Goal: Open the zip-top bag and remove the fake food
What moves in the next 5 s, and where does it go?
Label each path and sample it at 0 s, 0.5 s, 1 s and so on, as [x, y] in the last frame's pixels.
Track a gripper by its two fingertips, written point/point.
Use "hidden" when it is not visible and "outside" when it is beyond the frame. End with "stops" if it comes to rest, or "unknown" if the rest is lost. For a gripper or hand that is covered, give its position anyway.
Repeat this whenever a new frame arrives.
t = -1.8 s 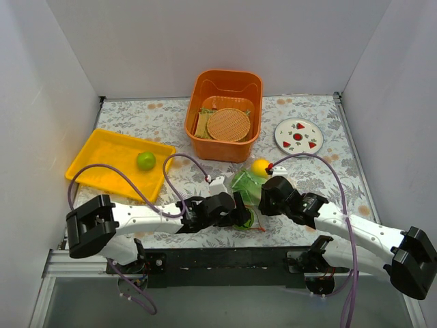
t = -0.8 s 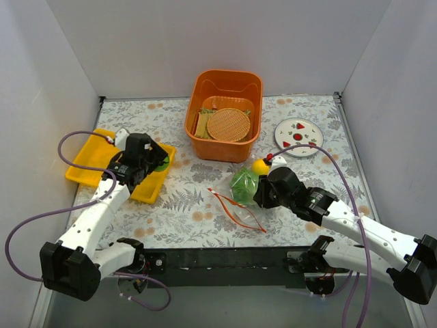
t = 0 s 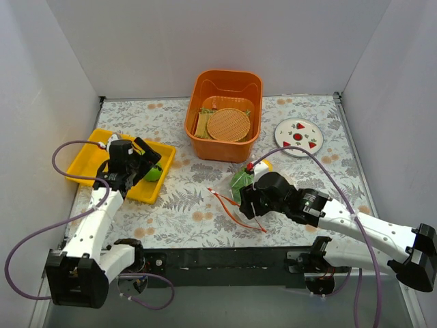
green and white toy lettuce: [249, 189] [250, 189] [250, 190] [247, 192] [247, 192] [248, 192] [243, 193] [242, 194] [241, 195] [243, 194] [245, 194]
yellow toy lemon: [263, 168] [262, 168] [263, 167] [262, 172] [262, 175] [262, 176] [260, 183] [259, 181] [259, 180] stops
yellow toy lemon: hidden [279, 184] [278, 185] hidden hidden [274, 198] [269, 208] stops
robot's left gripper: [144, 172]/[160, 156] [197, 192]/[212, 184] [226, 205]/[230, 203] [233, 203]/[236, 202] [234, 204]/[237, 202] [236, 209]/[249, 204] [236, 213]/[253, 206] [230, 213]/[245, 207] [226, 211]/[241, 206] [232, 205]/[246, 201] [232, 207]/[247, 202]
robot's right gripper: [240, 208]/[252, 201] [243, 211]/[247, 208] [241, 199]/[241, 199] [230, 196]/[231, 196] [264, 182]/[274, 181] [265, 195]/[269, 195] [254, 207]/[260, 205] [255, 202]/[258, 202] [255, 204]/[255, 204] [255, 204]/[255, 204] [259, 204]/[259, 204]

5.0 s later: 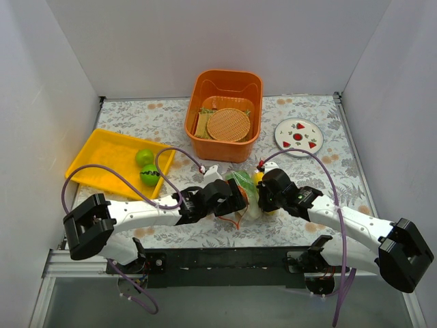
clear zip-top bag with orange zipper: [249, 195] [249, 195] [249, 195] [249, 189] [242, 191] [238, 191] [239, 195] [238, 195] [240, 196] [243, 197] [246, 200]
green and white toy lettuce: [245, 194] [245, 194] [246, 193] [238, 187] [233, 189] [229, 191] [226, 194] [227, 196] [227, 198] [227, 201] [231, 213]
yellow toy lemon: [262, 179] [262, 179] [263, 180] [264, 176] [255, 177] [248, 178] stops
yellow toy lemon: [270, 206] [270, 206] [271, 206] [274, 196] [268, 193] [265, 191] [264, 193] [264, 193] [265, 192] [267, 189] [269, 187]
robot's left gripper: [233, 207]/[247, 202] [237, 208]/[246, 205] [241, 204]/[243, 203] [232, 197]/[235, 196] [228, 200]/[230, 199] [226, 201]/[228, 200] [222, 205]/[224, 203] [223, 207]/[225, 206] [223, 207]/[225, 206] [221, 208]/[223, 206] [222, 220]/[224, 219]
robot's right gripper: [259, 204]/[259, 204] [258, 204]/[258, 204] [261, 202]/[261, 202] [270, 195]/[270, 195] [253, 200]/[263, 196] [261, 208]/[261, 208] [267, 204]/[269, 204] [261, 205]/[276, 205] [269, 206]/[276, 207] [280, 200]/[280, 200] [285, 196]/[285, 196]

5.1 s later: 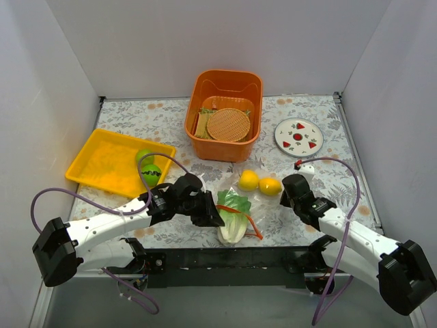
clear zip-top bag with orange zipper: [247, 201] [246, 202] [245, 202] [242, 203] [238, 204] [237, 204] [237, 205] [237, 206] [232, 206] [226, 205] [225, 201]
green and white toy lettuce: [233, 217] [234, 228] [222, 228] [191, 167] [122, 128] [111, 144] [104, 153] stops
yellow toy lemon: [249, 180] [244, 184] [246, 179] [244, 178] [240, 178] stops
yellow toy lemon: [270, 187] [266, 187] [267, 184] [264, 185] [258, 188] [257, 189] [258, 190] [259, 193] [255, 196] [251, 197] [251, 196]
robot's left gripper: [222, 225]/[224, 224] [218, 234]/[220, 234] [211, 237]/[213, 237] [192, 182]/[194, 181] [128, 138]/[129, 135] [114, 146]/[115, 143] [110, 153]/[122, 136] [175, 183]/[188, 175] [194, 225]/[197, 224] [202, 227]/[205, 226] [201, 223]/[210, 218]
robot's right gripper: [285, 194]/[285, 194] [283, 191]/[283, 191] [285, 188]/[285, 188] [283, 188]/[283, 188] [280, 189]/[280, 189] [278, 190]/[278, 190] [279, 191]/[279, 191] [279, 197]/[279, 197] [272, 205]/[272, 205] [260, 219]/[260, 219] [259, 206]/[269, 206]

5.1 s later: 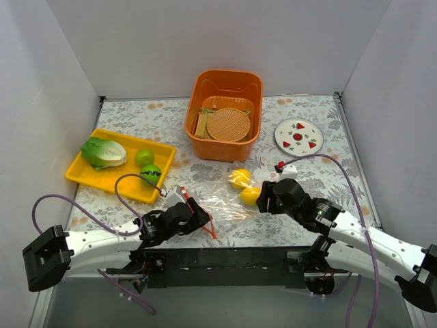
clear zip-top bag with orange zipper: [225, 200] [224, 200] [225, 203] [229, 204] [228, 204] [230, 204] [231, 202] [233, 200] [237, 201] [241, 203] [242, 204]
yellow toy lemon: [240, 178] [241, 178] [239, 179] [229, 187] [224, 187] [225, 187] [226, 185] [229, 184] [232, 185] [235, 187] [236, 185]
yellow toy lemon: [251, 196] [252, 196] [249, 198] [231, 205] [214, 204] [216, 204] [219, 202] [221, 202] [222, 205] [221, 207] [218, 210]
robot's left gripper: [202, 222]/[211, 217] [205, 218]/[208, 216] [203, 220]/[204, 219] [205, 219]/[206, 218] [205, 215]/[206, 214] [205, 213]/[208, 211] [206, 209]/[214, 204] [207, 209]/[219, 202] [211, 207]/[224, 200] [213, 207]/[227, 200] [212, 210]/[225, 204]
robot's right gripper: [257, 201]/[270, 200] [257, 182]/[273, 180] [255, 185]/[255, 185] [261, 176]/[261, 176] [265, 187]/[273, 186] [236, 192]/[245, 189] [222, 193]/[227, 191] [223, 191]/[225, 191] [230, 198]/[230, 198] [231, 202]/[231, 202] [232, 202]/[232, 202]

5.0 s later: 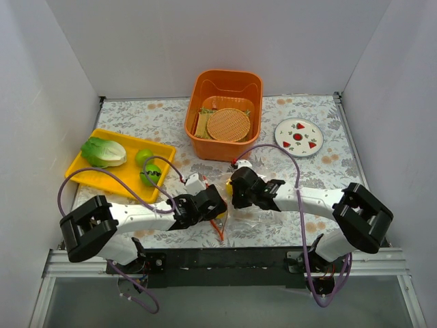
clear zip-top bag with orange zipper: [242, 204] [241, 202] [241, 202] [241, 202] [241, 202] [242, 202] [243, 200] [243, 197] [243, 193] [245, 193] [246, 198]
yellow toy lemon: [218, 210] [204, 208] [195, 200] hidden [129, 169] hidden [132, 171] stops
robot's left gripper: [211, 210]/[225, 204] [198, 213]/[212, 206] [179, 189]/[193, 179] [140, 166]/[150, 153] [119, 180]/[129, 162] [126, 172]/[137, 156] [195, 197]/[200, 194] [216, 203]/[220, 200] [216, 205]/[219, 203] [219, 202]/[222, 199] [226, 204]/[230, 201]
robot's right gripper: [233, 202]/[233, 202] [241, 195]/[241, 195] [240, 192]/[240, 192] [237, 190]/[244, 188] [236, 193]/[246, 190] [222, 199]/[233, 193] [219, 210]/[229, 204] [226, 203]/[226, 203] [230, 197]/[230, 197] [227, 194]/[227, 194] [224, 199]/[235, 194]

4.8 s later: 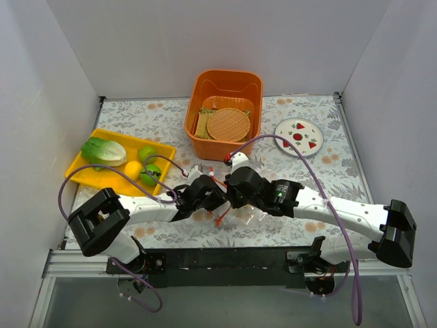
clear zip-top bag with orange zipper: [245, 195] [247, 202] [249, 202] [252, 201] [253, 200] [256, 199] [260, 199] [264, 202] [267, 203] [268, 204] [273, 203]
yellow toy lemon: hidden [249, 196] [246, 192] [246, 187] [249, 184] [252, 187] [256, 193] [262, 193] [266, 194] [269, 204] [275, 201]
robot's left gripper: [225, 200]/[229, 197] [226, 204]/[230, 201] [228, 204]/[234, 199] [230, 203]/[240, 197] [231, 202]/[241, 197] [232, 202]/[245, 197] [237, 204]/[252, 201] [239, 204]/[255, 202] [242, 203]/[258, 202] [245, 204]/[262, 204] [250, 207]/[268, 208]
robot's right gripper: [227, 196]/[227, 196] [239, 189]/[252, 185] [258, 187]/[266, 186] [254, 187]/[262, 186] [250, 173]/[260, 172] [248, 173]/[257, 172] [246, 181]/[258, 181] [258, 180]/[270, 180] [266, 179]/[277, 180] [261, 189]/[270, 190] [268, 183]/[280, 184]

